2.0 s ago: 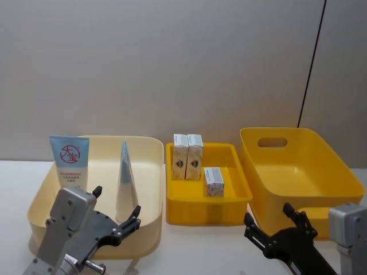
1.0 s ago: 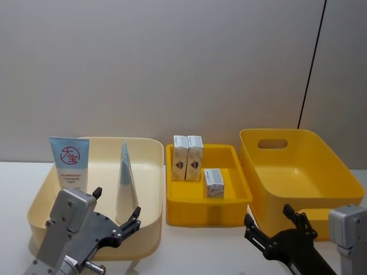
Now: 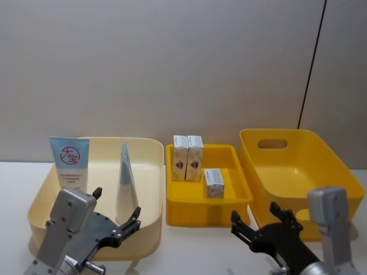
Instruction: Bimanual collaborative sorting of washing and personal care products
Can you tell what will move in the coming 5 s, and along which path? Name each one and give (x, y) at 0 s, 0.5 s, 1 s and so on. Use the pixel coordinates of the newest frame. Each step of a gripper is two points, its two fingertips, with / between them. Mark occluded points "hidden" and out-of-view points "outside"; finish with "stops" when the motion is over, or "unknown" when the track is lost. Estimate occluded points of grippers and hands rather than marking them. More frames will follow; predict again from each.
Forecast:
small white soap box: (214, 183) (214, 183) (214, 183) (214, 183) (214, 183) (214, 183) (214, 182) (213, 181) (211, 180) (213, 174) (223, 146)
robot's right gripper: (234, 214)/(272, 203) (223, 205)/(261, 197) (210, 195)/(249, 188) (211, 173)/(249, 167) (207, 168)/(244, 164) (199, 169)/(235, 166) (194, 175)/(229, 171) (194, 181)/(227, 177) (201, 182)/(219, 179) (203, 180)/(218, 178) (204, 155)/(219, 153)

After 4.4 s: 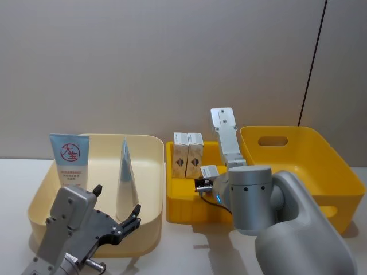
small white soap box: (211, 180) (221, 151) (231, 123) (259, 109) (298, 105) (318, 116) (302, 188) (298, 192) (295, 196) stops
robot's left gripper: (100, 188)/(137, 207) (100, 188)/(137, 207) (100, 187)/(137, 207) (100, 187)/(137, 207) (100, 188)/(137, 207) (100, 188)/(137, 207) (100, 187)/(137, 207) (103, 177)/(140, 196) (113, 161)/(148, 180) (106, 156)/(141, 172) (103, 158)/(137, 174)
robot's right gripper: (203, 182)/(217, 180) (204, 161)/(219, 159) (213, 126)/(229, 125) (249, 97)/(265, 97) (291, 104)/(308, 105) (310, 114)/(328, 116) (308, 116)/(342, 120) (307, 117)/(347, 122) stops

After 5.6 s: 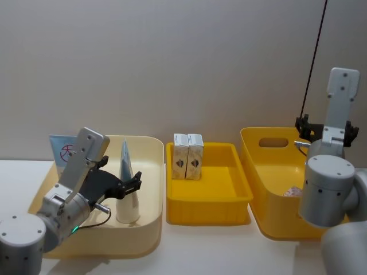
blue and white cleanser tube: (127, 184) (127, 184) (124, 184) (121, 178) (121, 154) (121, 130) (121, 108) (122, 87) (124, 79) (125, 80) (128, 81)
robot's left gripper: (107, 157)/(138, 173) (112, 157)/(138, 171) (120, 161)/(131, 167) (121, 162)/(129, 166) (121, 159)/(128, 163) (119, 121)/(127, 126) (120, 74)/(129, 78) (120, 57)/(129, 60) (123, 55)/(132, 59) (124, 60)/(133, 64) (125, 57)/(134, 61)
robot's right gripper: (308, 117)/(348, 122) (308, 117)/(348, 122) (308, 117)/(348, 122) (308, 117)/(348, 122) (308, 117)/(348, 122) (308, 117)/(348, 122) (300, 109)/(341, 112) (280, 104)/(319, 103) (258, 107)/(295, 102) (242, 110)/(277, 104) (223, 116)/(256, 110)

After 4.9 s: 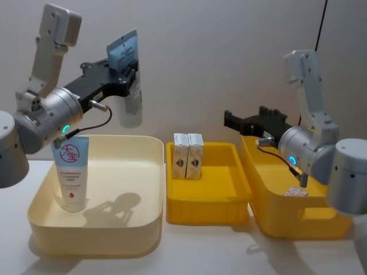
blue and white cleanser tube: (127, 81) (131, 84) (135, 87) (137, 88) (139, 89) (140, 90) (142, 93) (144, 95) stops
robot's left gripper: (125, 57)/(134, 61) (129, 59)/(138, 62) (136, 62)/(144, 66) (139, 63)/(148, 67) (139, 65)/(147, 69) (141, 66)/(149, 71) (143, 69)/(152, 73) (146, 71)/(154, 76) (147, 73)/(155, 78) (147, 73)/(156, 78) (146, 72)/(159, 78)
robot's right gripper: (227, 114)/(261, 108) (209, 123)/(240, 116) (194, 126)/(224, 114) (165, 138)/(193, 119) (149, 146)/(176, 124) (140, 146)/(169, 124) (136, 144)/(165, 124) (127, 140)/(158, 122) (123, 135)/(150, 120) (125, 133)/(145, 121) (124, 132)/(145, 121)

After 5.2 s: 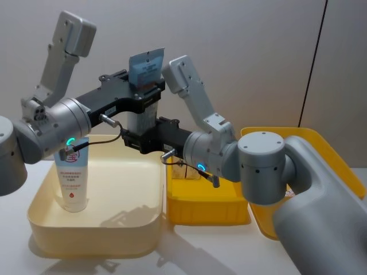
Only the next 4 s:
blue and white cleanser tube: (143, 96) (163, 92) (215, 80) (265, 71) (296, 86) (307, 101) (308, 106) (306, 113) (306, 120)
robot's left gripper: (143, 70)/(162, 80) (136, 66)/(169, 84) stops
robot's right gripper: (124, 132)/(145, 120) (143, 127)/(164, 116) (193, 112)/(214, 102) (244, 100)/(267, 93) (278, 116)/(301, 111) (287, 129)/(310, 125) (290, 132)/(312, 127) (292, 141)/(313, 136) (289, 153)/(312, 149)

